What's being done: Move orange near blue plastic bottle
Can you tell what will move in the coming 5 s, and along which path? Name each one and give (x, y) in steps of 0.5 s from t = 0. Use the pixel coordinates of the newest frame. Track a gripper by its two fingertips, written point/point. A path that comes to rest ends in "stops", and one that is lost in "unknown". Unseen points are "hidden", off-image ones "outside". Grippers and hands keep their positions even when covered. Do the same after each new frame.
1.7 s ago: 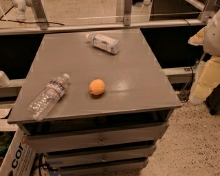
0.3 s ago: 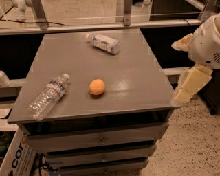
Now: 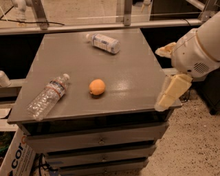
orange: (97, 87) (97, 87) (97, 87) (97, 87) (97, 87) (97, 87) (97, 87) (97, 87) (97, 88) (104, 83) (118, 73)
robot gripper: (158, 109)/(156, 52) (147, 113)/(145, 57) (136, 112)/(137, 59) (126, 108)/(130, 58) (115, 104)/(123, 57) (105, 105)/(114, 61) (98, 108)/(109, 67) (93, 102)/(102, 74) (92, 95)/(97, 81) (99, 91)/(105, 76) (113, 80)/(119, 66)

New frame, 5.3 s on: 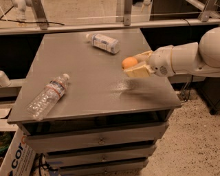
orange: (130, 65) (130, 65) (128, 62) (125, 57) (124, 54) (123, 52) (120, 48) (119, 48) stops
robot gripper: (124, 71)/(131, 58) (124, 71)/(131, 58) (122, 68)/(129, 55) (119, 63)/(126, 51) (118, 60)/(125, 48) (117, 58)/(124, 47) (114, 54)/(121, 44) (114, 53)/(121, 43) (113, 53)/(120, 43) (113, 53)/(120, 42) (112, 56)/(124, 39)

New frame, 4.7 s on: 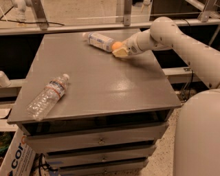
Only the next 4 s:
robot gripper: (112, 53)/(120, 42) (111, 57)/(126, 38) (110, 59)/(128, 36) (110, 59)/(129, 36) (110, 60)/(129, 36) (115, 57)/(134, 32) (119, 56)/(138, 29) (123, 57)/(142, 27) (128, 59)/(145, 28)

